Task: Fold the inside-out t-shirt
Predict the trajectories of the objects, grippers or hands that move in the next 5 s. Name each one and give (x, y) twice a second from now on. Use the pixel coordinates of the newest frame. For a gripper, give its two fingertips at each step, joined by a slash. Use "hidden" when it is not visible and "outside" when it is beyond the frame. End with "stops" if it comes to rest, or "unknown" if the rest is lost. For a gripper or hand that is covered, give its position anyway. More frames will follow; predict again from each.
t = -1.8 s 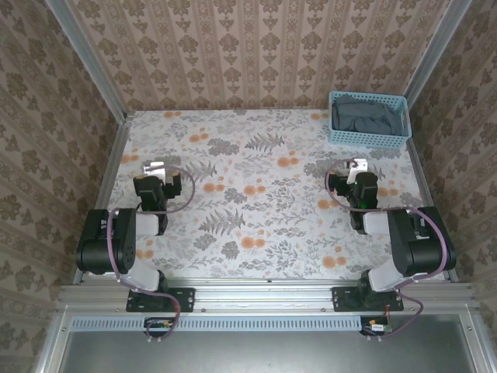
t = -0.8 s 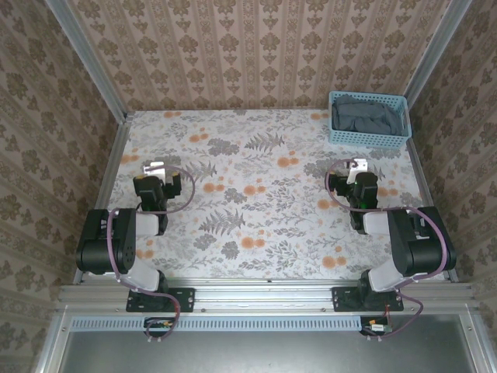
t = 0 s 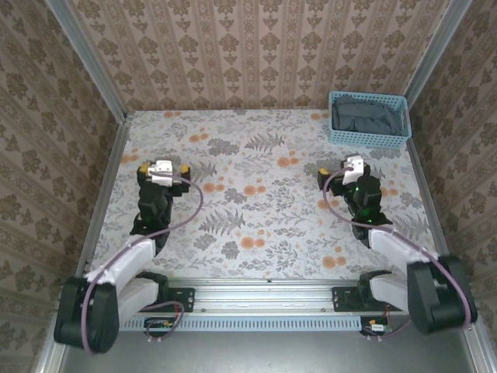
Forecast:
gray t-shirt: (367, 116) (367, 116) (367, 116) (367, 116) (367, 116) (367, 116) (365, 115) (360, 108) (326, 107) (292, 106) (257, 182)
robot's left gripper: (150, 164)/(181, 165) (146, 170)/(175, 161) (158, 182)/(182, 170) (173, 176)/(198, 169) (178, 176)/(202, 169) (176, 170)/(200, 163) (178, 171)/(202, 163) (181, 171)/(204, 164) (183, 171)/(207, 164) (184, 172)/(208, 165) (203, 184)/(227, 180)
robot's right gripper: (324, 168)/(352, 163) (350, 144)/(376, 155) (347, 116)/(374, 128) (357, 106)/(381, 117) (357, 116)/(379, 125) (364, 121)/(371, 125) (367, 112)/(367, 113) (365, 105)/(365, 106) (358, 80)/(359, 80) (304, 100)/(305, 100) (266, 183)/(283, 182)

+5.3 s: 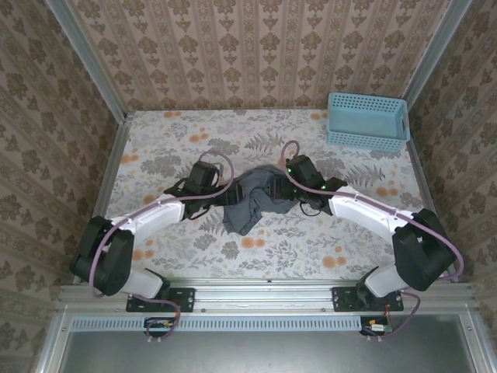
gray t-shirt: (257, 197) (259, 196) (262, 192) (271, 163) (273, 202) (270, 204) (268, 201) (260, 183) (248, 172) (253, 195) (253, 196)
robot's left gripper: (217, 194)/(238, 192) (231, 195)/(239, 194) (229, 167)/(230, 167) (174, 124)/(175, 124) (179, 180)/(179, 180) (168, 203)/(168, 202) (169, 199)/(169, 199) (148, 143)/(148, 143) (156, 168)/(156, 168) (157, 212)/(172, 199) (181, 207)/(204, 199)
robot's right gripper: (275, 187)/(294, 186) (289, 178)/(297, 178) (301, 165)/(301, 165) (319, 135)/(319, 135) (299, 193)/(300, 193) (281, 179)/(298, 178) (280, 166)/(294, 166) (300, 123)/(301, 123) (312, 165)/(313, 165) (309, 189)/(326, 191) (308, 183)/(325, 185)

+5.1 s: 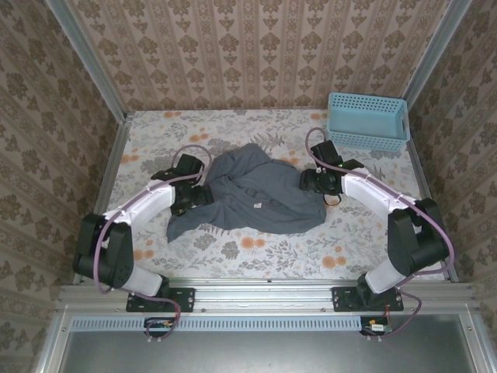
gray t-shirt: (253, 196) (253, 196) (253, 179) (252, 154) (243, 163) (237, 177) (237, 207) stops
robot's left gripper: (183, 207)/(206, 200) (193, 200)/(197, 199) (192, 188)/(193, 188) (143, 144)/(143, 144) (143, 137)/(143, 137) (140, 143)/(140, 143) (162, 180)/(162, 180) (160, 182)/(160, 182) stops
robot's right gripper: (305, 183)/(323, 186) (307, 188)/(321, 190) (316, 189)/(318, 189) (353, 136)/(354, 136) (351, 137)/(351, 137) (333, 166)/(334, 166) (287, 206)/(297, 204) (314, 210)/(325, 212) (299, 212)/(312, 214) (299, 208)/(310, 209) (285, 213)/(298, 213)

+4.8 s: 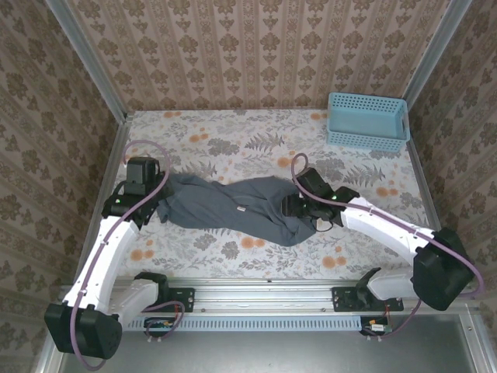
gray t-shirt: (238, 208) (235, 207) (232, 182) (237, 188) (242, 190) (249, 180) (251, 178) (251, 178) (251, 178) (251, 179) (248, 190)
robot's left gripper: (160, 183)/(160, 183) (157, 179)/(157, 179) (118, 152)/(118, 152) (79, 138)/(80, 138) (140, 100)/(141, 100) (161, 125)/(165, 123) (153, 129)/(171, 118) (177, 182)/(199, 171) (191, 212)/(202, 208) (196, 214)/(196, 214) (183, 222)/(184, 222)
robot's right gripper: (287, 206)/(302, 206) (294, 213)/(295, 213) (343, 165)/(343, 165) (400, 125)/(401, 125) (343, 88)/(344, 88) (313, 109)/(317, 110) (311, 108)/(330, 112) (305, 168)/(324, 173) (316, 211)/(325, 214) (317, 212)/(318, 212) (321, 234)/(323, 235)

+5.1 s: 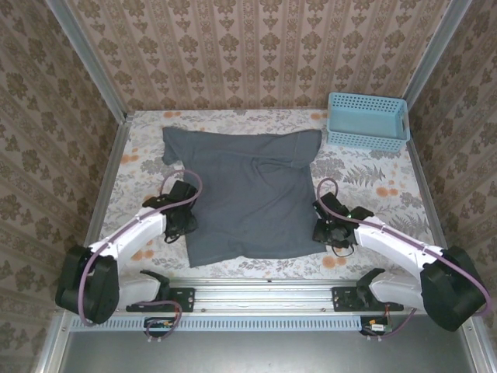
robot's left gripper: (180, 229)/(187, 226) (187, 218)/(210, 216) (182, 219)/(205, 215) (157, 223)/(178, 211) (192, 226)/(215, 225) (232, 247)/(249, 257) (239, 249)/(249, 255) (239, 254)/(244, 257) (240, 252)/(243, 254) (242, 250)/(242, 250) (238, 221)/(238, 221)
robot's right gripper: (318, 236)/(329, 239) (305, 243)/(320, 242) (271, 260)/(284, 255) (244, 266)/(255, 256) (260, 256)/(274, 247) (289, 247)/(306, 243) (295, 244)/(313, 242) (299, 241)/(317, 241) (299, 242)/(317, 242) (297, 243)/(315, 242) (265, 256)/(280, 247)

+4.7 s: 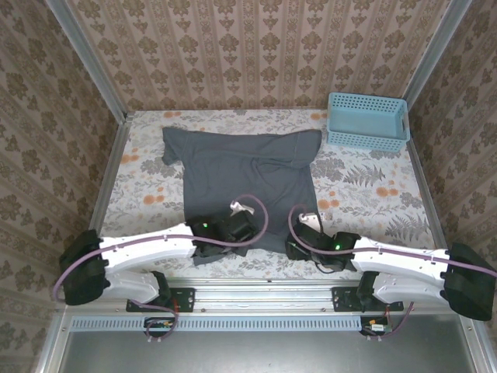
gray t-shirt: (248, 190) (248, 186) (248, 180) (247, 174) (247, 170) (246, 168) (244, 165) (238, 167) (232, 181) (231, 197) (235, 206)
robot's left gripper: (242, 238)/(242, 238) (239, 206)/(239, 206) (236, 188)/(236, 189) (232, 176)/(232, 176) (236, 163)/(236, 163) (242, 145)/(242, 146) (242, 132)/(242, 132) (222, 113)/(222, 113) (175, 104)/(175, 104) (174, 151)/(174, 151) (173, 185)/(185, 182)
robot's right gripper: (290, 245)/(308, 243) (251, 259)/(264, 248) (242, 236)/(255, 225) (246, 202)/(260, 194) (234, 173)/(250, 168) (234, 159)/(259, 157) (233, 160)/(257, 159) (242, 164)/(251, 163) (243, 196)/(244, 196) (238, 203)/(238, 203) (244, 191)/(245, 190)

